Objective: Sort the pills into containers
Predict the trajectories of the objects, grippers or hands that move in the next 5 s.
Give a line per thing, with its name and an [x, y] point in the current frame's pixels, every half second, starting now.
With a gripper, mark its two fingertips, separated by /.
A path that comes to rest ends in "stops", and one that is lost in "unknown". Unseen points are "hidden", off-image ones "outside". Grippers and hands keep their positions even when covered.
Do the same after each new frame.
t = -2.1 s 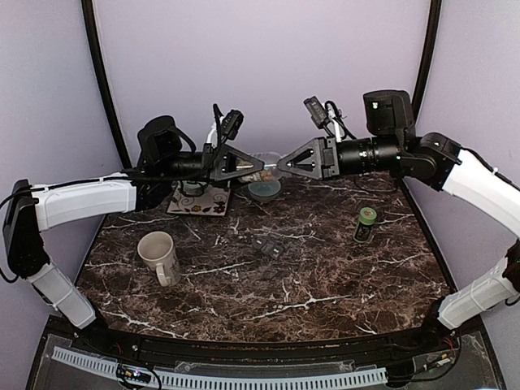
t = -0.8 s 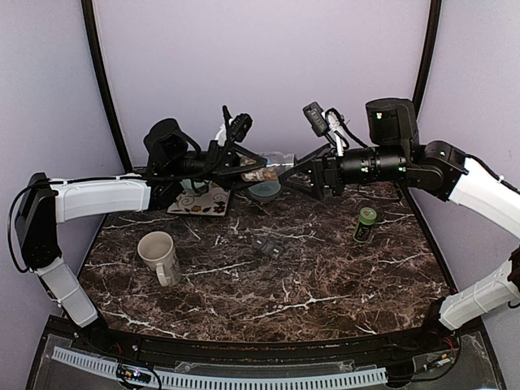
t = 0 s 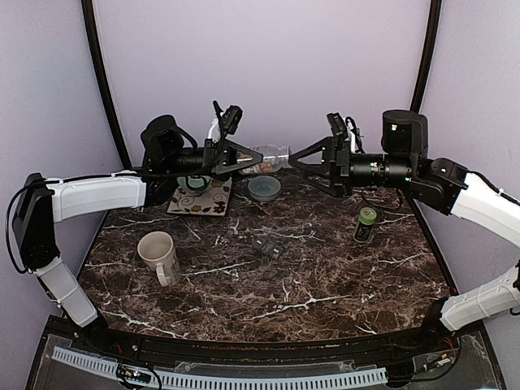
robot's right gripper: [290, 161]/[300, 177] [286, 146]/[293, 172] [278, 144]/[286, 169] [278, 157]/[283, 169] [279, 154]/[284, 160] [285, 158]/[289, 155] [286, 157]/[290, 151] [284, 160]/[292, 152] [283, 161]/[294, 155] [291, 140]/[302, 156] [289, 143]/[298, 164]

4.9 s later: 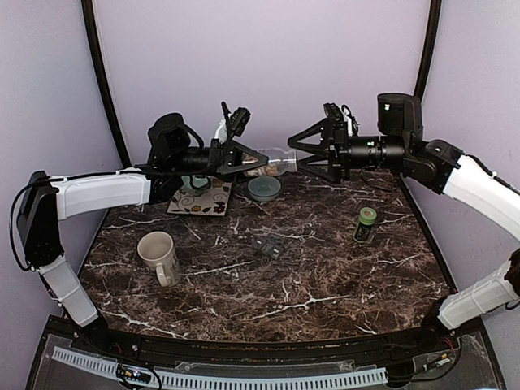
clear pill bottle: [268, 162] [267, 159] [267, 161] [267, 159] [267, 159] [267, 159] [268, 160] [267, 157] [268, 172] [268, 190] [262, 202]
clear bottle cap: [292, 161] [292, 158] [292, 159] [292, 157] [292, 156] [292, 157] [294, 159] [300, 164] [312, 172] [321, 182] [326, 191]
robot's left gripper: [271, 168]/[266, 162] [272, 164]/[266, 158] [272, 166]/[267, 161] [272, 164]/[267, 157] [272, 165]/[266, 155] [272, 166]/[266, 156] [273, 167]/[267, 156] [270, 163]/[266, 154] [266, 177]/[266, 170] [265, 198]/[272, 192] [259, 208]/[267, 202]
robot's right gripper: [289, 143]/[298, 164] [288, 149]/[296, 167] [285, 152]/[290, 164] [286, 152]/[292, 160] [287, 155]/[292, 156] [289, 157]/[293, 155] [292, 158]/[296, 156] [297, 164]/[302, 162] [313, 169]/[319, 168] [320, 182]/[327, 181] [324, 189]/[332, 188]

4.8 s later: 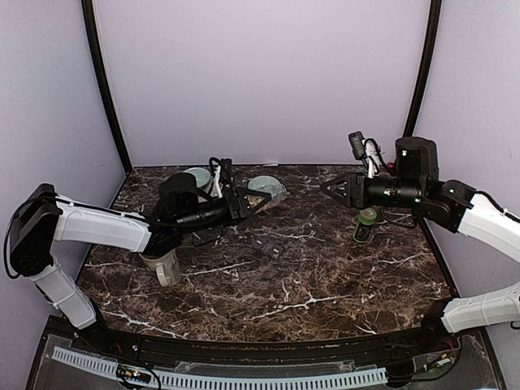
clear pill bottle: [265, 197] [259, 207] [258, 214] [257, 222] [256, 228] [255, 234] [254, 239] [254, 242] [255, 243] stops
clear bottle cap: [324, 188] [327, 196] [329, 201] [330, 205] [330, 206] [330, 208] [331, 211] stops
robot's left gripper: [262, 203]/[269, 197] [256, 210]/[264, 205] [256, 218]/[265, 213] [253, 225]/[263, 220] [253, 231]/[263, 227] [252, 236]/[262, 231] [251, 243]/[262, 238] [250, 245]/[262, 241] [251, 245]/[263, 240] [251, 248]/[263, 243] [251, 250]/[263, 245]
robot's right gripper: [322, 187]/[330, 186] [326, 195]/[334, 194] [327, 201]/[335, 199] [328, 204]/[336, 202] [329, 206]/[337, 205] [329, 207]/[337, 206] [330, 210]/[338, 209] stops

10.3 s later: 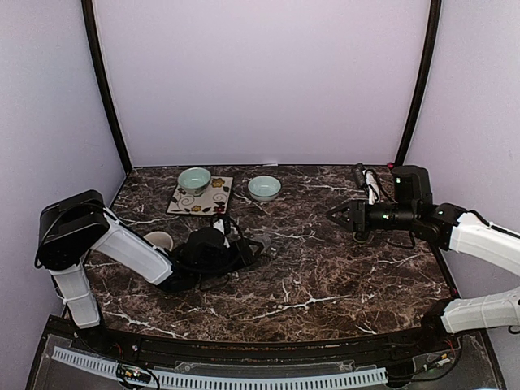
clear pill bottle: [253, 247] [253, 242] [254, 237] [256, 231] [258, 227] [257, 225] [256, 220] [254, 221] stops
clear bottle cap: [330, 215] [329, 216] [324, 213] [319, 209] [313, 207] [297, 210] [285, 214] [279, 217] stops
robot's left gripper: [249, 251]/[261, 245] [250, 246]/[261, 240] [250, 238]/[259, 232] [253, 233]/[259, 227] [258, 232]/[259, 226] [259, 231]/[253, 224] [260, 225]/[251, 218] [261, 227]/[252, 219] [262, 229]/[252, 220] stops
robot's right gripper: [329, 214]/[336, 213] [327, 216]/[335, 215] [327, 215]/[334, 214] [321, 212]/[328, 211] [311, 207]/[318, 206] [293, 210]/[300, 208] [281, 214]/[289, 211] [276, 217]/[284, 214] stops

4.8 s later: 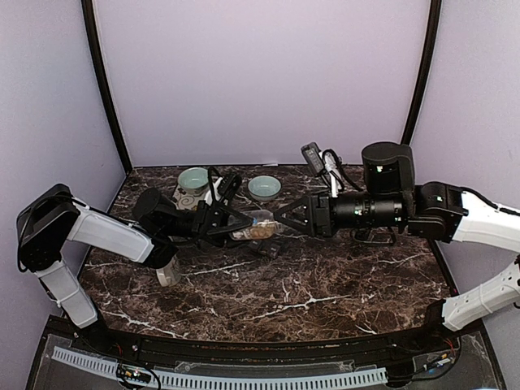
clear pill bottle: [254, 225] [254, 225] [254, 221] [254, 221] [253, 220] [252, 218] [252, 217] [252, 215] [253, 213] [255, 208] [253, 197]
clear bottle cap: [279, 219] [279, 219] [279, 219] [278, 219] [277, 218] [276, 215] [275, 215] [275, 212] [276, 211] [277, 205] [276, 195]
robot's left gripper: [261, 232]/[250, 223] [261, 232]/[251, 223] [262, 228]/[252, 220] [262, 229]/[251, 219] [261, 228]/[251, 218] [261, 226]/[251, 216] [261, 227]/[250, 216] [263, 225]/[252, 214] [264, 224]/[253, 214] [264, 215]/[254, 209] [258, 197]/[251, 199]
robot's right gripper: [275, 215]/[284, 211] [274, 218]/[282, 214] [276, 220]/[284, 216] [274, 221]/[282, 217] [272, 219]/[280, 216] [272, 215]/[280, 212] [268, 215]/[276, 211] [269, 214]/[277, 210] [269, 213]/[277, 210] [269, 204]/[277, 207] [267, 186]/[274, 196]

